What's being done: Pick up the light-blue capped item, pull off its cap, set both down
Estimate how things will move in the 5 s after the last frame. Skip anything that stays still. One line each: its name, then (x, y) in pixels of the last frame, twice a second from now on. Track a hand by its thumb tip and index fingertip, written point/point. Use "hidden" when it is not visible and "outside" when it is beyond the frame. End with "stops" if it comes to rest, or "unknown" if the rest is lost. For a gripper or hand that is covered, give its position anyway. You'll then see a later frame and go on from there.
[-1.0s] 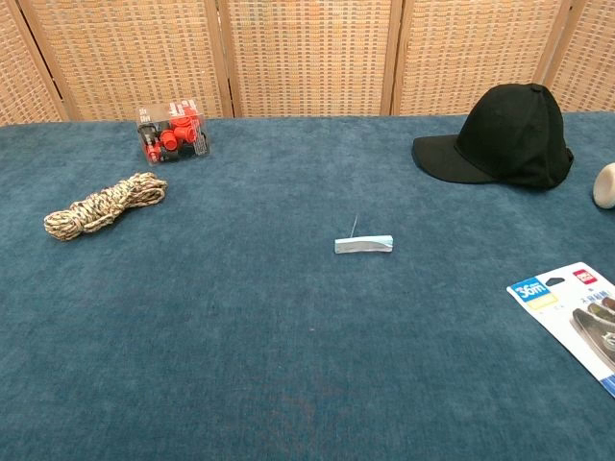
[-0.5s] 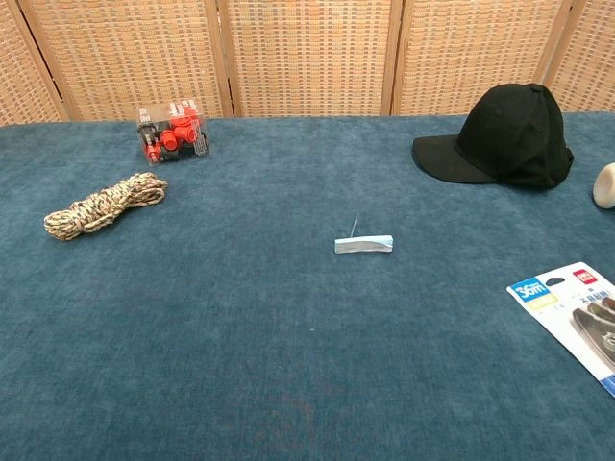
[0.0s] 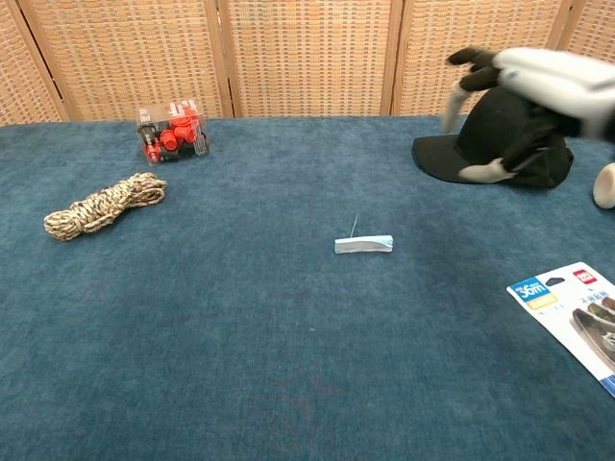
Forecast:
light-blue sticky note pad: (363, 245) (363, 245) (363, 245) (363, 245) (363, 246) (360, 243) (352, 224) (338, 206) (333, 200) (344, 193) (346, 200)
thin light-blue paper strip: (354, 229) (354, 229) (354, 229) (354, 229) (355, 229) (351, 226) (340, 208) (324, 190) (318, 182) (330, 176) (331, 181)
left robot hand: outside outside outside outside outside outside outside (134, 126)/(181, 41) (217, 158)/(260, 97) (253, 188)/(290, 135) (279, 193)/(312, 144)
right robot hand: (461, 174)/(447, 130) (374, 229)/(365, 206) (386, 245)/(375, 222) (384, 248)/(377, 231) (382, 251)/(378, 236) (378, 247)/(376, 234) (371, 224)/(367, 212) (359, 203)/(353, 191) (355, 195)/(348, 183) (364, 190)/(359, 178) (366, 196)/(361, 184)

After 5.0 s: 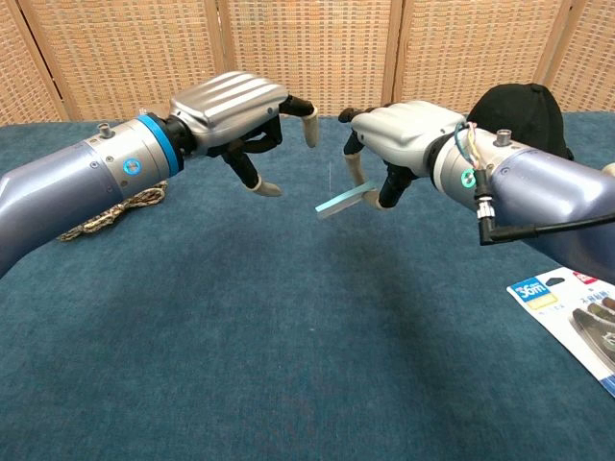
light-blue sticky note pad: (346, 200) (347, 195) (354, 193) (355, 191) (359, 190) (361, 188) (365, 185) (384, 174) (418, 172) (427, 209) (421, 236)
thin light-blue paper strip: (331, 181) (333, 178) (339, 175) (341, 174) (342, 172) (343, 171) (338, 168) (318, 165) (226, 164) (167, 196) (184, 224)
left robot hand: (279, 193)/(312, 144) (304, 195)/(334, 149) (316, 194)/(342, 152) (321, 188)/(343, 151) (329, 182)/(346, 153) (333, 173)/(343, 156) (331, 166)/(331, 160) (303, 163)/(303, 158) (207, 160)/(207, 145) (107, 163)/(114, 100) (65, 155)/(86, 37)
right robot hand: (366, 196)/(361, 184) (368, 192)/(363, 181) (374, 189)/(369, 178) (375, 187)/(371, 176) (378, 186)/(373, 175) (381, 185)/(376, 174) (385, 182)/(379, 172) (403, 171)/(397, 160) (437, 164)/(427, 145) (470, 166)/(449, 106) (498, 154)/(469, 51)

